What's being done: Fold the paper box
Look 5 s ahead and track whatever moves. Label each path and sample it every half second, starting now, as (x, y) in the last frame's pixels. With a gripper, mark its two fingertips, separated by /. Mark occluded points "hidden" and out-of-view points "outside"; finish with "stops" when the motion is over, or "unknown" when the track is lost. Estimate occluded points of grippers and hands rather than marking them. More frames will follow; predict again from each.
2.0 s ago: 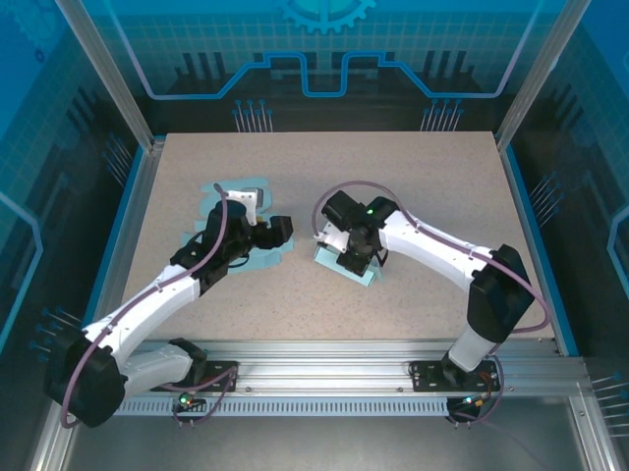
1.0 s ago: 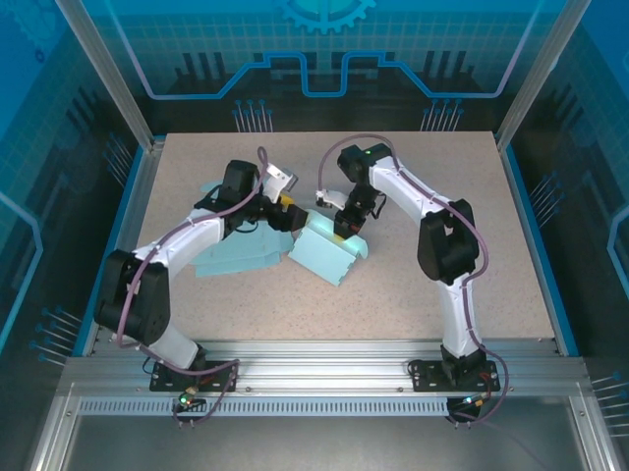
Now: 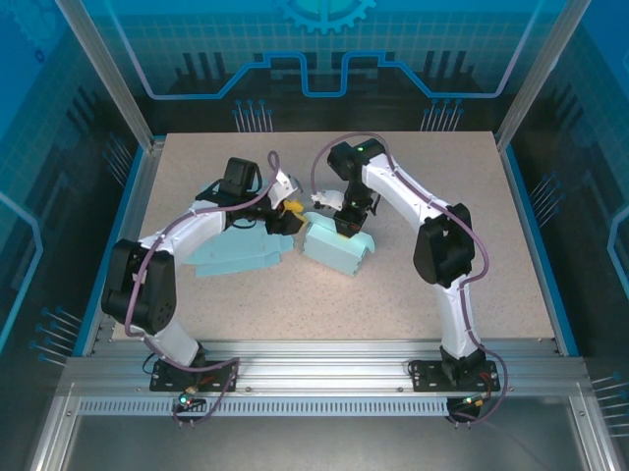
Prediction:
light blue folded paper box: (337, 244) (338, 244) (338, 243) (339, 243) (345, 245) (350, 245) stops
robot's left gripper: (302, 210)/(307, 223) (306, 215)/(310, 223) (308, 212)/(313, 223) (310, 222)/(311, 222) (315, 229)/(316, 230) (319, 236)/(320, 236) (319, 236)/(319, 236) (319, 236)/(319, 236) (319, 234)/(319, 235) (317, 231)/(317, 232) (318, 228)/(318, 228)
robot's right gripper: (345, 237)/(345, 236) (348, 237)/(349, 237) (346, 235)/(346, 235) (345, 236)/(349, 230) (363, 224)/(377, 212) (395, 247)/(414, 243) (389, 234)/(403, 231) (382, 223)/(393, 220) (381, 224)/(389, 222) (380, 220)/(381, 220) (378, 221)/(382, 220)

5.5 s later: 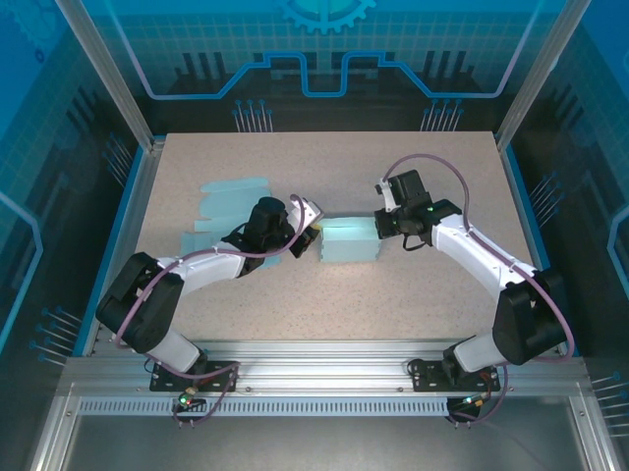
robot's left gripper: (319, 228)/(319, 228) (314, 227)/(322, 236) (307, 212)/(319, 223) (304, 220)/(312, 228) (307, 229)/(313, 234) (310, 230)/(311, 230) stops

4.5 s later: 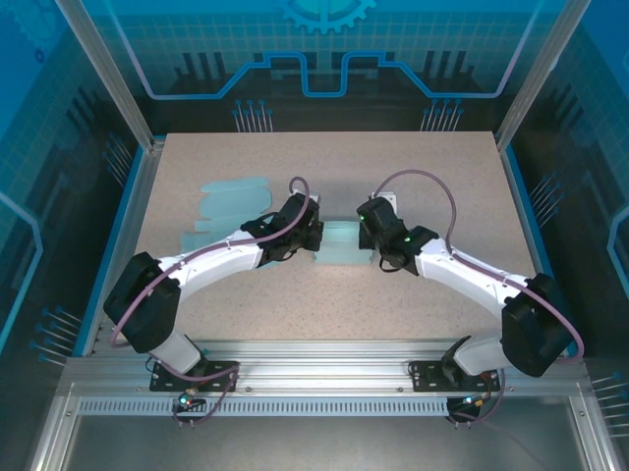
light blue folded paper box: (343, 242) (344, 244) (344, 246) (344, 247) (343, 249) (343, 263) (347, 251) (348, 229) (343, 234) (344, 239) (340, 243)
robot's left gripper: (314, 231)/(315, 231) (314, 233)/(315, 233) (316, 235)/(316, 235) (317, 236)/(317, 236) (314, 238)/(315, 238) (315, 249)/(315, 249) (321, 235)/(321, 235) (324, 206)/(325, 207) (318, 220)/(318, 220) (317, 227)/(318, 227) (311, 233)/(328, 242)
robot's right gripper: (373, 227)/(374, 227) (373, 228)/(374, 228) (373, 230)/(373, 230) (373, 231)/(374, 230) (372, 232)/(373, 232) (372, 247)/(373, 247) (378, 237)/(379, 237) (380, 212)/(381, 212) (373, 223)/(374, 223) (374, 233)/(375, 232) (371, 235)/(372, 235)

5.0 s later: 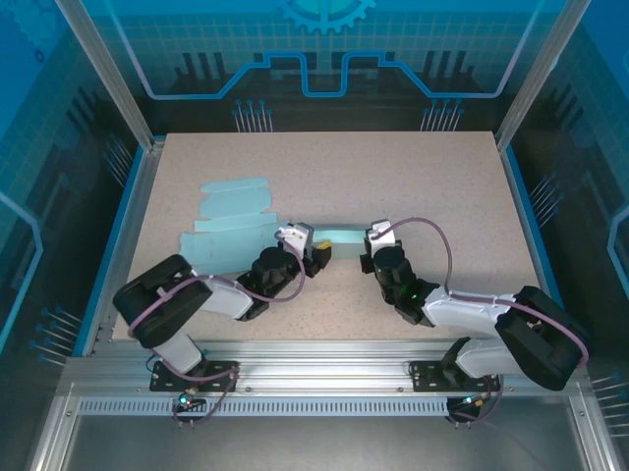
robot's left gripper: (311, 233)/(329, 242) (299, 210)/(331, 213) (299, 226)/(325, 220) (304, 239)/(326, 232) (308, 239)/(325, 234) (313, 236)/(329, 232) (313, 237)/(329, 232) (313, 239)/(329, 234) (313, 241)/(327, 235) (312, 241)/(319, 238) (308, 238)/(318, 234)
robot's right gripper: (371, 235)/(372, 235) (368, 233)/(369, 233) (368, 233)/(369, 233) (367, 233)/(368, 233) (369, 235)/(369, 235) (360, 240)/(375, 235) (368, 215)/(387, 216) (370, 230)/(384, 233) (368, 230)/(378, 233) stops

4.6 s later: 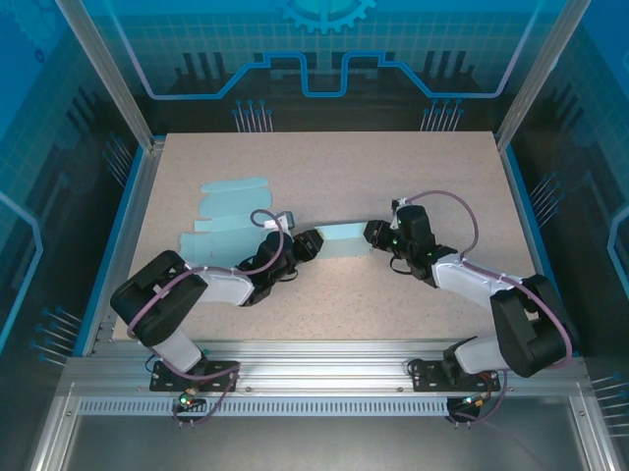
light blue folded paper box: (343, 240) (343, 240) (343, 240) (343, 240) (343, 240) (345, 241) (371, 215) (387, 203) (391, 199) stops
robot's left gripper: (310, 241)/(317, 238) (305, 238)/(318, 234) (304, 228)/(328, 238) (325, 214)/(339, 239) (333, 226)/(339, 244) (336, 230)/(339, 242) (355, 206)/(357, 219) (381, 195)/(381, 207) (387, 192)/(387, 218) (378, 201)/(383, 233) (256, 176)/(294, 185)
robot's right gripper: (368, 229)/(376, 232) (368, 229)/(375, 231) (368, 228)/(375, 230) (367, 228)/(375, 230) (368, 228)/(375, 230) (372, 234)/(386, 238) (409, 232)/(445, 240) (437, 244)/(476, 255) (452, 251)/(492, 266) (452, 250)/(493, 264) (438, 244)/(478, 255)

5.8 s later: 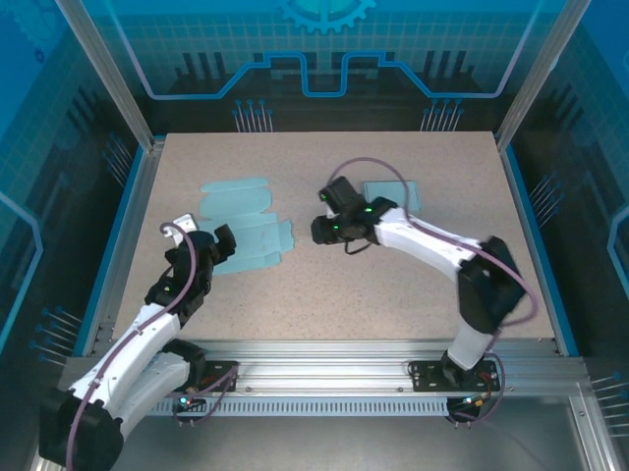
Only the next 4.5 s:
light blue flat box blank: (236, 230) (232, 231) (227, 234) (223, 236) (228, 239) (288, 224) (289, 224) (290, 224) (291, 224) (288, 187)
robot's left gripper: (185, 244)/(219, 229) (184, 247)/(218, 232) (183, 247)/(217, 233) (184, 248)/(218, 233) (186, 248)/(220, 234) (206, 254)/(237, 239) (222, 258)/(248, 242) (239, 249)/(249, 242) (248, 228)/(249, 228) (260, 180)/(261, 181)
robot's right gripper: (318, 234)/(330, 232) (289, 243)/(298, 242) (280, 241)/(283, 241) (273, 242)/(279, 241) (278, 244)/(279, 244) (331, 241)/(332, 241) (333, 254)/(334, 254) (331, 255)/(331, 255) (327, 252)/(333, 253) (337, 231)/(358, 223)

